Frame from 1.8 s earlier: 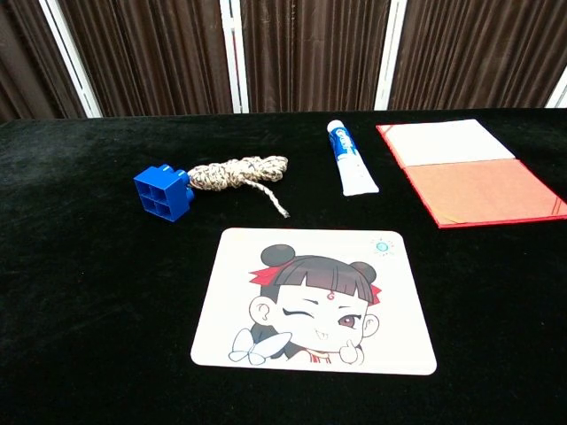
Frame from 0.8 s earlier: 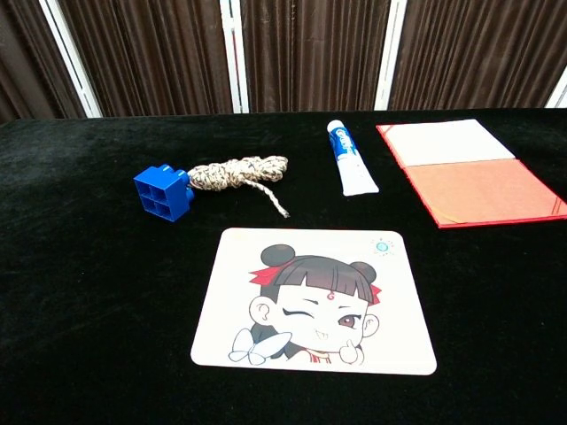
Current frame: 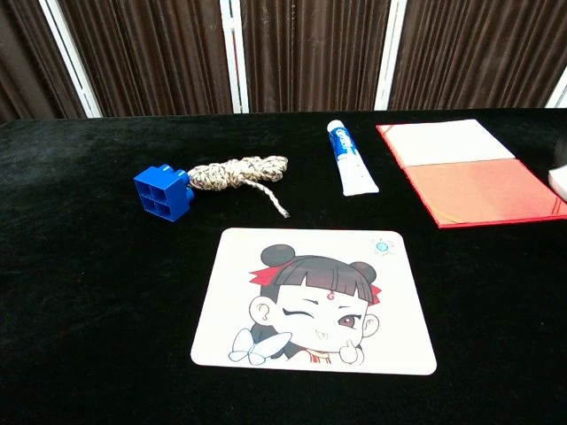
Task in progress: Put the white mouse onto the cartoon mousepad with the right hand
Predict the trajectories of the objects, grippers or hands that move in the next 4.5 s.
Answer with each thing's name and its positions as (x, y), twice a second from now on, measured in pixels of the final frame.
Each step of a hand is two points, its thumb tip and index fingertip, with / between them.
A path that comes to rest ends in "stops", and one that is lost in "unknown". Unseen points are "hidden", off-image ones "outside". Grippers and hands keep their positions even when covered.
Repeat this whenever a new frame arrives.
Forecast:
white computer mouse: (563, 182) (488, 196) (392, 212) (341, 258) (319, 287) (311, 289) stops
right robot hand: outside (499, 220)/(462, 184) (406, 241)/(364, 207) (357, 288)/(313, 260) (336, 316)/(290, 290) (335, 314)/(281, 284) (366, 297)/(288, 243) (455, 232)/(404, 159) outside outside

